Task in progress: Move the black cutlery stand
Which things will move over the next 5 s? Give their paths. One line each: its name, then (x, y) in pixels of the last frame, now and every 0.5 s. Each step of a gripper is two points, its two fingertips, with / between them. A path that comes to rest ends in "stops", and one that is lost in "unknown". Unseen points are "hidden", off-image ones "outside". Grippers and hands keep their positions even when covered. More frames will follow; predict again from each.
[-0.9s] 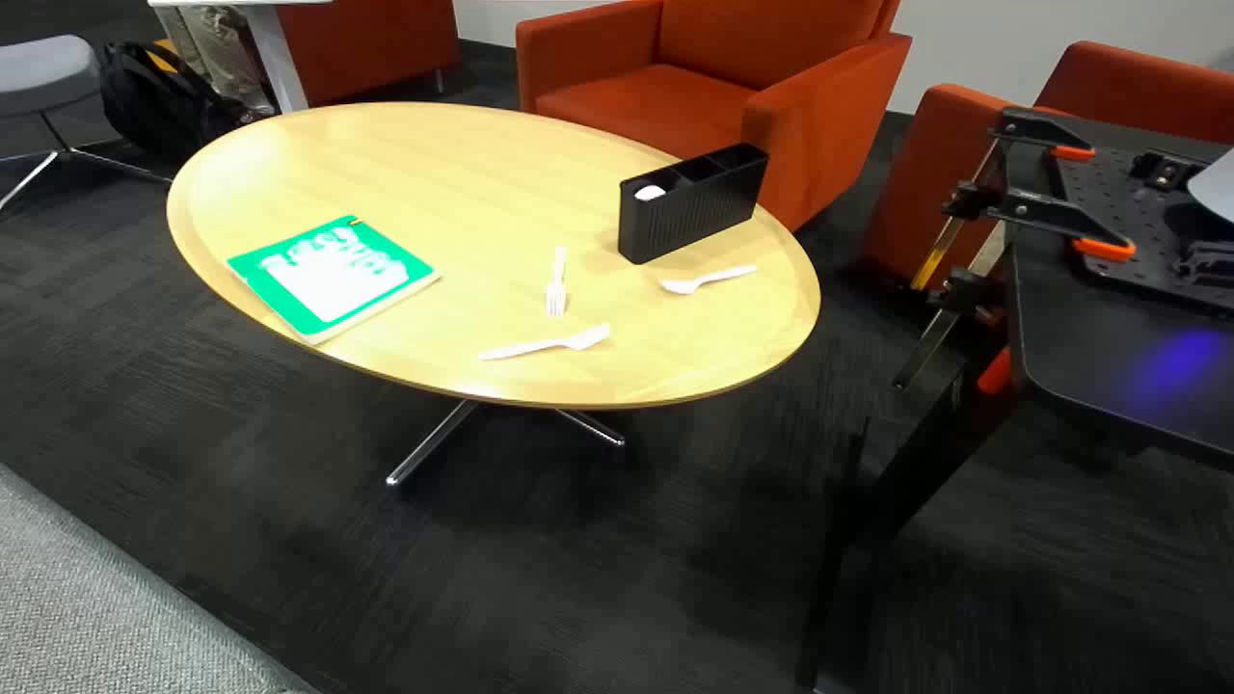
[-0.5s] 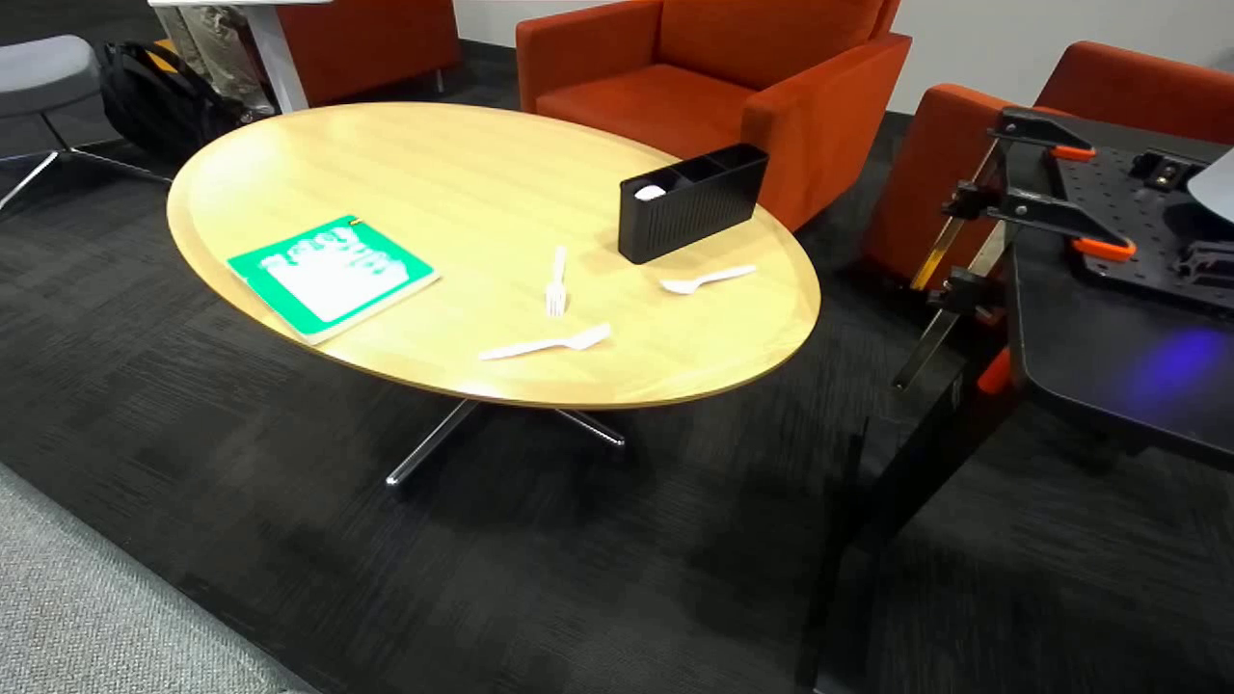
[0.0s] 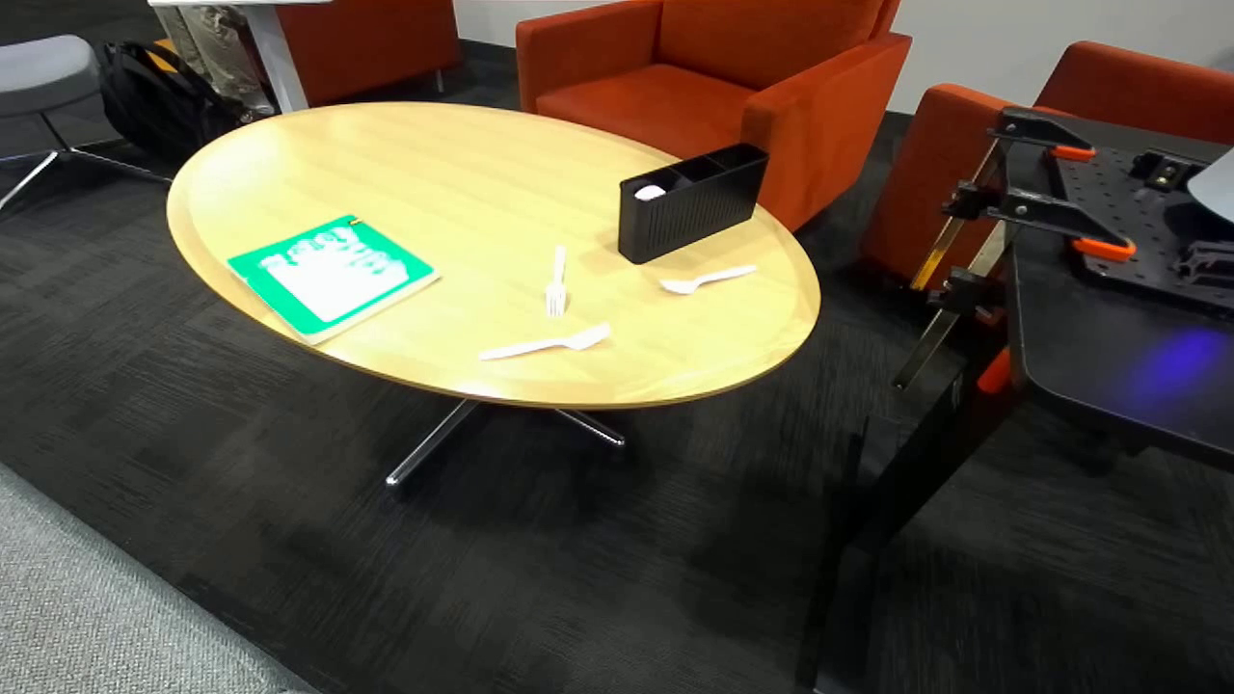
gripper: outside outside outside outside (810, 8)/(772, 22) (797, 87)/(756, 106) (771, 122)/(727, 138) (751, 139)/(709, 150) (743, 146)/(702, 157) (738, 161)/(703, 172) (726, 178)/(714, 183)

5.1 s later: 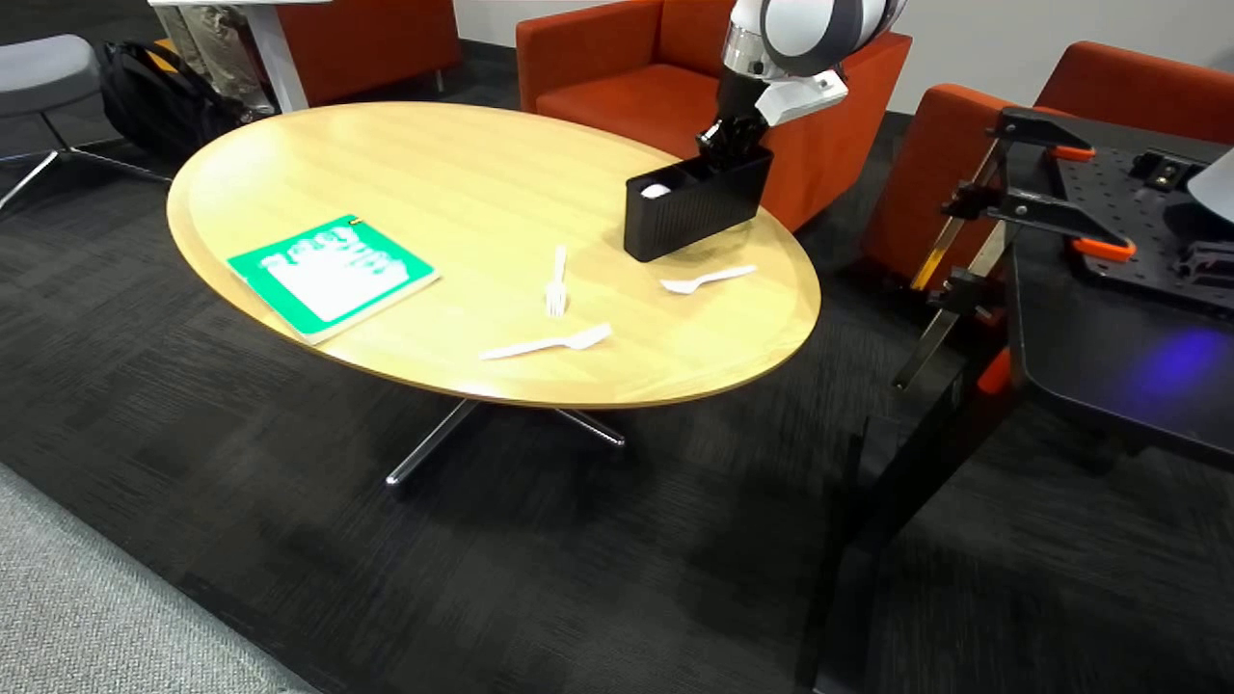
black cutlery stand: (696, 202) (681, 192) (650, 165) (616, 145) (597, 154) (591, 172) stops
gripper: (722, 181)/(716, 183) (709, 179)/(708, 180) (671, 142)/(670, 143) (635, 114)/(633, 114) (618, 136)/(616, 136) (613, 152)/(612, 153) (612, 150)/(599, 155) (615, 128)/(580, 141) (621, 81)/(579, 94) (658, 32)/(615, 46) (718, 9)/(677, 24)

